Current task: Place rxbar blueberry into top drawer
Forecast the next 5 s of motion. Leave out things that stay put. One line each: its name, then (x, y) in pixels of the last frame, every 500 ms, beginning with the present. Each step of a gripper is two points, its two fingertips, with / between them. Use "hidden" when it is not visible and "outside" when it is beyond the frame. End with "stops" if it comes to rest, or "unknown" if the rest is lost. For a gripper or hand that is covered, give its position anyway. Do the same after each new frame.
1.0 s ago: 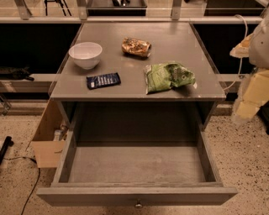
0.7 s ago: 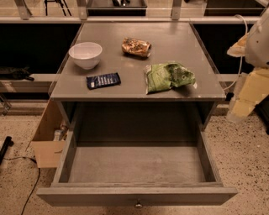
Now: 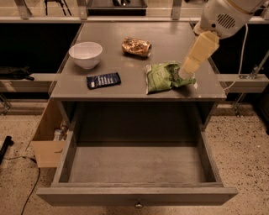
robot gripper: (184, 76)/(194, 32) (173, 63)/(187, 42) (165, 60)/(180, 46) (154, 60)/(169, 46) (136, 64)/(149, 46) (125, 68)/(135, 47) (125, 68)/(135, 48) (121, 70)/(129, 49) (119, 73)/(126, 53) (111, 82)/(118, 60) (103, 87)/(110, 65)

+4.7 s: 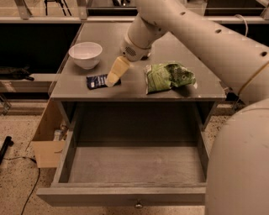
dark blue rxbar blueberry: (103, 81) (103, 81) (104, 80) (105, 79) (106, 78) (106, 78) (106, 78) (117, 109) (127, 140) (134, 161) (134, 161)
robot gripper: (109, 84)/(116, 63) (101, 89)/(107, 66) (99, 88)/(103, 71) (100, 85)/(103, 74) (101, 83)/(103, 73) (101, 83)/(103, 73) (101, 83)/(103, 73) (121, 84)/(123, 76) (141, 85)/(142, 79) (166, 90)/(166, 85) (174, 94)/(172, 88)

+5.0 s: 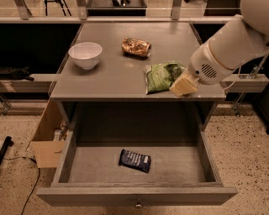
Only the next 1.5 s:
robot gripper: (174, 94)/(172, 88) (175, 94)/(173, 89) (171, 103)/(175, 82) (166, 111)/(177, 76)

